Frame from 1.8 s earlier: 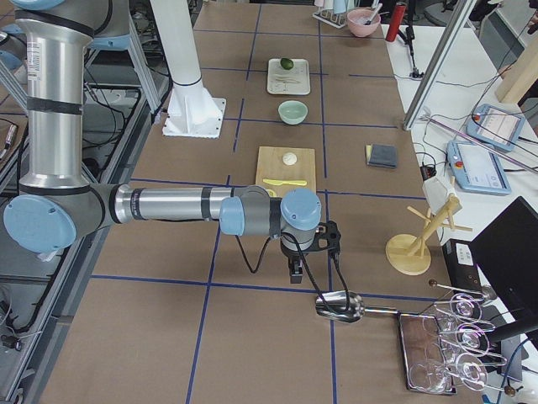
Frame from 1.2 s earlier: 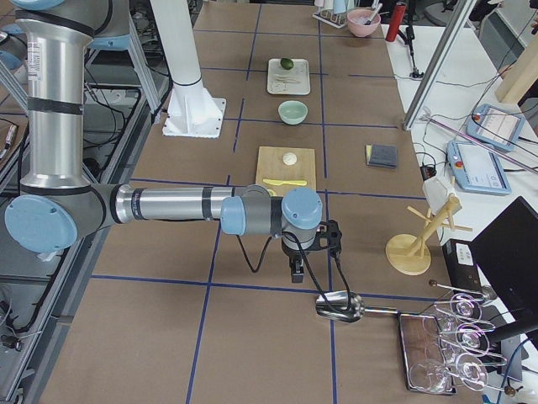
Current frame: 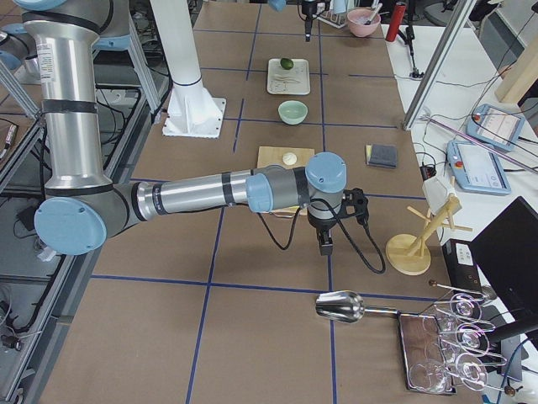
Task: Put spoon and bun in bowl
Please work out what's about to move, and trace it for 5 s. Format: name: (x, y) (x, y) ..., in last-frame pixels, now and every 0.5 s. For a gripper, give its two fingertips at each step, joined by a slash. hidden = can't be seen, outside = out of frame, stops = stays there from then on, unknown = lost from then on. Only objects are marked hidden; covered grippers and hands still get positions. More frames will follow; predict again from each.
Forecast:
white spoon: (287, 80) (287, 80) (287, 80) (287, 80) (286, 80) (286, 79) (285, 79) (285, 76) (291, 73) (298, 71) (303, 74)
robot's left gripper: (305, 43)/(304, 49) (296, 66)/(296, 74) (292, 74)/(293, 82) (292, 75)/(292, 83) (292, 77)/(292, 83) (291, 78)/(291, 83) (291, 80)/(291, 82) (290, 77)/(290, 78) (294, 75)/(294, 76) (303, 72)/(303, 72) (305, 73)/(305, 73)
robot's right gripper: (321, 216)/(326, 244) (328, 192)/(330, 217) (327, 175)/(328, 199) (325, 165)/(325, 188) (321, 159)/(321, 180) (317, 154)/(317, 174) (314, 149)/(314, 168) (312, 142)/(312, 161) (305, 136)/(304, 152) (300, 144)/(299, 159) (297, 147)/(296, 163)

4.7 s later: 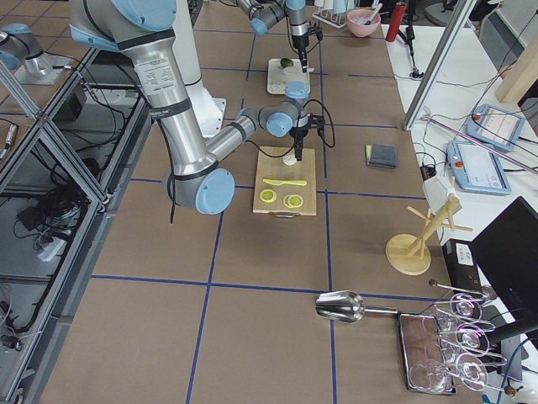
white bun: (289, 158) (289, 157) (290, 157) (290, 156) (294, 150) (296, 147) (296, 144) (298, 132) (296, 122) (293, 112) (290, 104)
white spoon: (301, 71) (305, 76) (309, 81) (313, 86) hidden hidden hidden hidden hidden hidden (302, 109)
robot's left gripper: (304, 72)/(304, 73) (306, 73)/(306, 74) (308, 76)/(309, 77) (316, 86)/(316, 86) (313, 94)/(314, 95) (305, 100)/(306, 101) (303, 100)/(305, 102) (308, 85)/(314, 90) (318, 56)/(321, 64) (324, 33)/(324, 43) (328, 23)/(326, 34)
robot's right gripper: (299, 145)/(298, 161) (295, 150)/(294, 165) (293, 155)/(293, 162) (294, 155)/(294, 157) (299, 150)/(299, 151) (301, 147)/(300, 149) (301, 146)/(301, 148) (302, 132)/(302, 134) (300, 110)/(300, 112) (297, 101)/(297, 103) (295, 97)/(295, 100)

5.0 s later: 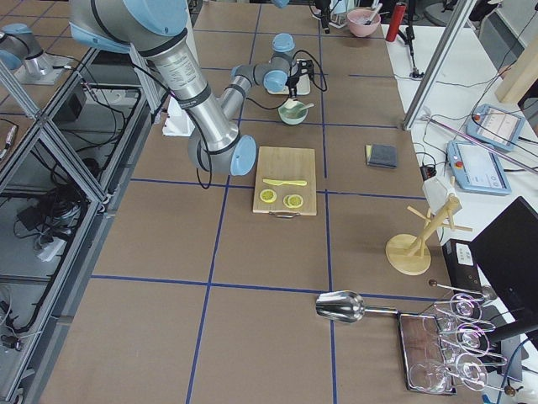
robot's left gripper: (328, 23)/(326, 34) (328, 17)/(326, 29) (327, 1)/(323, 13) outside outside outside outside stops
robot's right gripper: (295, 98)/(295, 100) (294, 91)/(295, 103) (297, 89)/(298, 105) (302, 108)/(306, 124) (317, 139)/(322, 156) (316, 182)/(324, 203) (302, 226)/(311, 252) (295, 254)/(300, 283) (294, 259)/(296, 290) stops

